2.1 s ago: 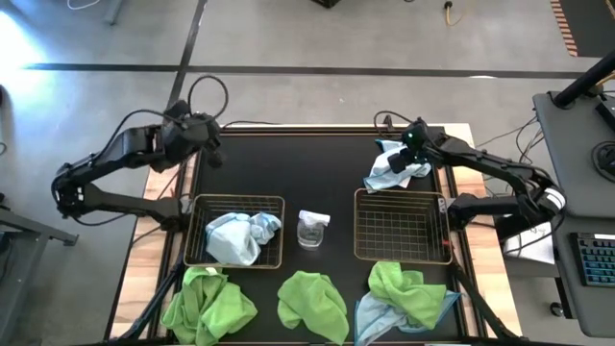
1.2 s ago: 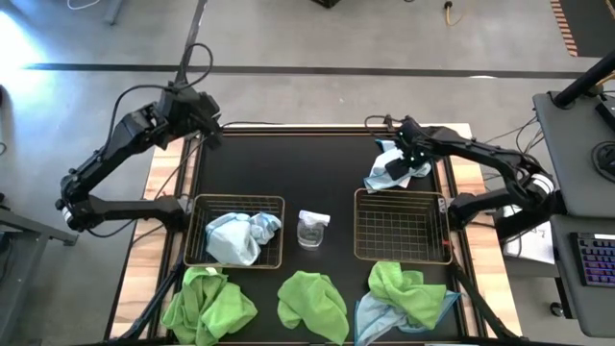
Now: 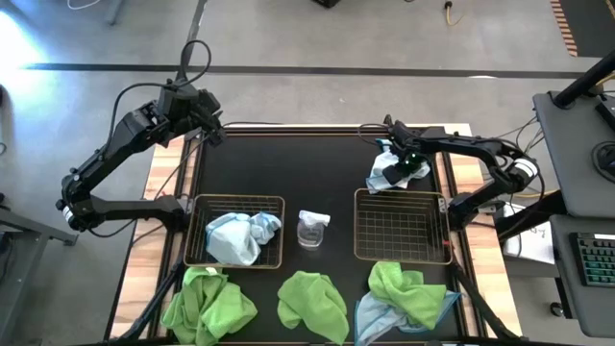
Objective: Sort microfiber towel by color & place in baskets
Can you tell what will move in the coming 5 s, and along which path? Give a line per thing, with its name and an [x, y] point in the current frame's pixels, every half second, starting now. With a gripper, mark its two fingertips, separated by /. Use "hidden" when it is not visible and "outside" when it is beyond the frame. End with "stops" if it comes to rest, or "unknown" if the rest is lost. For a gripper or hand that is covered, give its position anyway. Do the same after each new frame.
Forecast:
light blue towel: [395, 168] [378, 144] [359, 129] [338, 129] [325, 132] [318, 136] [311, 140] [312, 144] stops
robot's left gripper: [216, 104]/[221, 111] [215, 105]/[221, 112] [217, 107]/[222, 114] [243, 116]/[246, 124] [268, 116]/[270, 124] [291, 127]/[291, 135] [294, 127]/[294, 135] [295, 127]/[295, 135] [298, 132]/[297, 141] stops
robot's right gripper: [401, 171]/[401, 171] [390, 143]/[390, 143] [373, 118]/[373, 118] [356, 119]/[356, 119] [339, 121]/[339, 121] [332, 125]/[333, 125] [327, 127]/[327, 127] [323, 132]/[323, 132] stops

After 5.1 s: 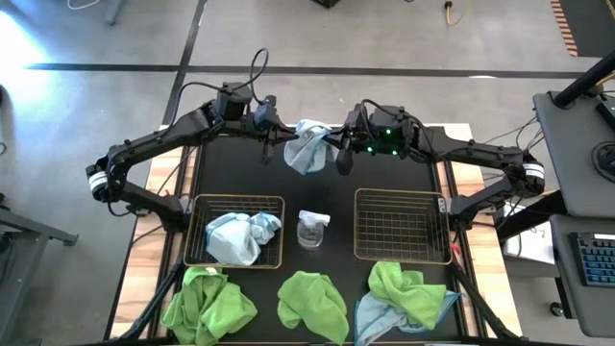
light blue towel: [310, 147] [309, 154] [293, 157] [274, 159] [256, 161] [239, 177] [229, 199] [227, 216] [234, 219] [240, 221] [243, 219]
robot's left gripper: [298, 137]/[298, 137] [298, 137]/[298, 137] [298, 137]/[298, 137] [288, 138]/[288, 138] [250, 136]/[250, 136] [225, 147]/[225, 147] [215, 180]/[215, 180] [211, 205]/[211, 205] [222, 219]/[222, 219] [235, 214]/[235, 214] [234, 209]/[234, 214]
robot's right gripper: [322, 135]/[322, 134] [323, 138]/[324, 135] [323, 141]/[325, 134] [327, 150]/[331, 138] [333, 156]/[337, 147] [336, 159]/[339, 150] [342, 164]/[346, 157] [340, 180]/[345, 173] [335, 189]/[340, 182] stops

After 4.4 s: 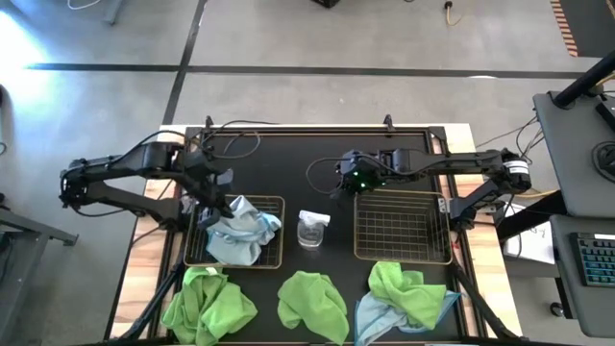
robot's left gripper: [232, 218]/[232, 218] [235, 210]/[235, 212] [241, 201]/[239, 209] [242, 194]/[239, 203] stops
robot's right gripper: [333, 191]/[339, 184] [334, 191]/[339, 184] [334, 191]/[339, 184] [334, 218]/[338, 211] [346, 269]/[349, 261] [368, 294]/[373, 287] [390, 293]/[398, 286] [402, 295]/[410, 290] [396, 300]/[404, 294] [398, 297]/[404, 292] [394, 305]/[394, 305]

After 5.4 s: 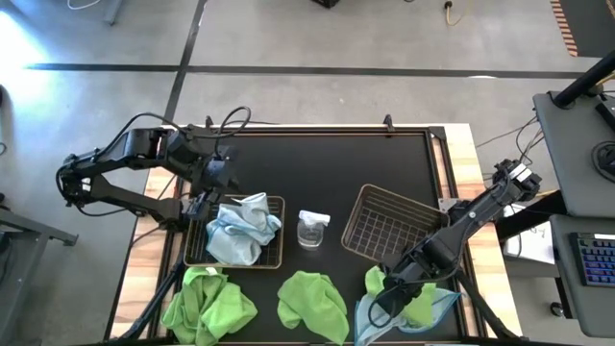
green towel: [403, 293] [390, 279] [366, 233] [370, 226] [377, 230] [385, 233] [390, 237] stops
robot's right gripper: [398, 304]/[398, 303] [384, 260]/[384, 260] [385, 214]/[385, 214] [389, 197]/[389, 197] [394, 192]/[394, 192] [403, 222]/[403, 222] [403, 227]/[403, 226] [401, 231]/[407, 225] [384, 269]/[389, 263] [389, 307]/[394, 301] [391, 309]/[392, 303]

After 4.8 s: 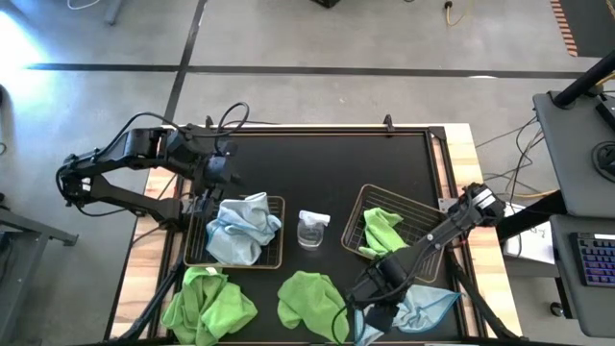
light blue towel: [400, 309] [400, 309] [400, 309] [400, 309] [400, 309] [400, 309] [400, 309] [400, 309] [400, 309] [398, 308] [382, 299]
robot's left gripper: [247, 190]/[243, 199] [247, 190]/[244, 199] [253, 186]/[250, 195] [250, 179]/[247, 189] [246, 174]/[244, 184] stops
robot's right gripper: [392, 312]/[395, 306] [390, 307]/[390, 301] [394, 311]/[391, 305] [389, 318]/[386, 313] [381, 328]/[378, 322] [385, 335]/[382, 329] [386, 333]/[384, 327] [387, 331]/[384, 326] [385, 329]/[385, 329] [368, 316]/[368, 316] [345, 276]/[345, 276]

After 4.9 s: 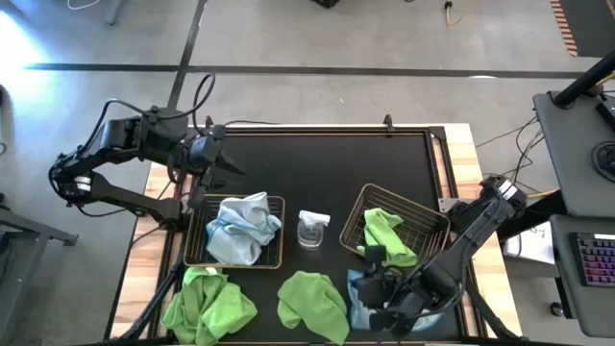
light blue towel: [389, 304] [355, 280] [332, 249] [312, 234] [304, 227] [302, 224] [300, 221] [300, 218] [306, 212] stops
robot's left gripper: [245, 176]/[242, 186] [249, 178]/[246, 188] [257, 201]/[251, 210] [269, 201]/[263, 210] [275, 207]/[269, 216] [277, 207]/[270, 215] [279, 205]/[273, 214] [290, 204]/[283, 213] [301, 202]/[294, 211] [296, 207]/[295, 208] [289, 204]/[289, 204]
robot's right gripper: [350, 282]/[350, 282] [325, 258]/[325, 258] [320, 207]/[320, 207] [299, 189]/[299, 189] [294, 175]/[294, 175] [289, 183]/[289, 183] [290, 179]/[290, 179] [290, 166]/[290, 166] stops

